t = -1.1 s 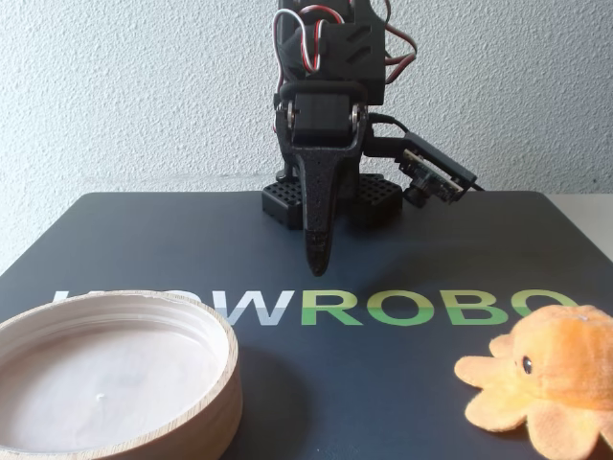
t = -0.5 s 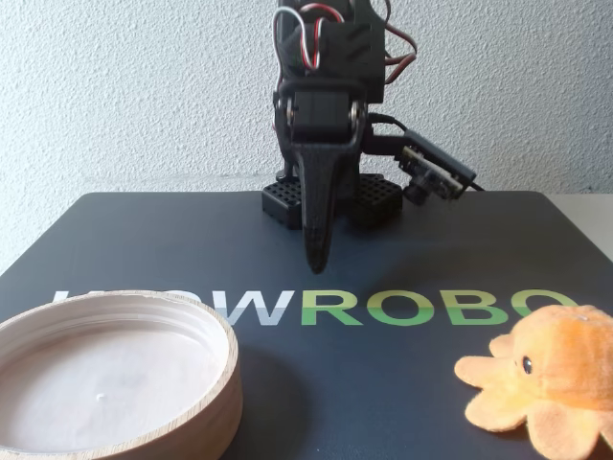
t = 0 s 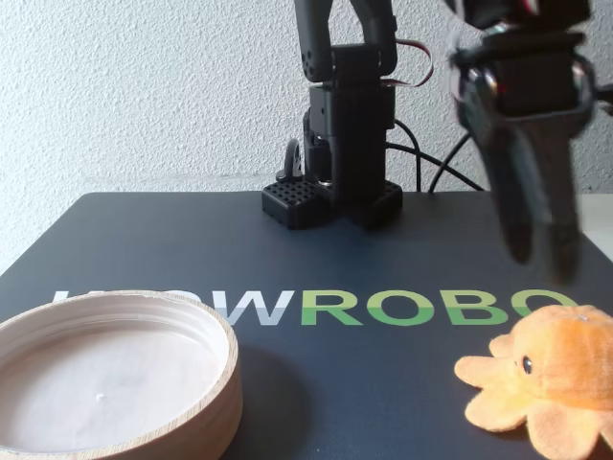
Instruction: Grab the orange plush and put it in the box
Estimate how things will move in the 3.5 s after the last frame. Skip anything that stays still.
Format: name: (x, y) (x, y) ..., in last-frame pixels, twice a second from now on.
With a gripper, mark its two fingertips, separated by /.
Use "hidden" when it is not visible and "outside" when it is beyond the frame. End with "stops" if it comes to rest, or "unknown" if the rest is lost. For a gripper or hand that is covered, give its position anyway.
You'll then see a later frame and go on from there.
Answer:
orange octopus plush: (556, 378) (372, 322) (189, 267) (91, 271) (113, 378) stops
black robot gripper: (564, 284)/(521, 263) (376, 276)/(362, 259) (188, 268)/(204, 254) (85, 260)/(124, 256) (185, 229)/(219, 241) (310, 222)/(314, 219) (310, 253)/(313, 248) (310, 277)/(311, 271)

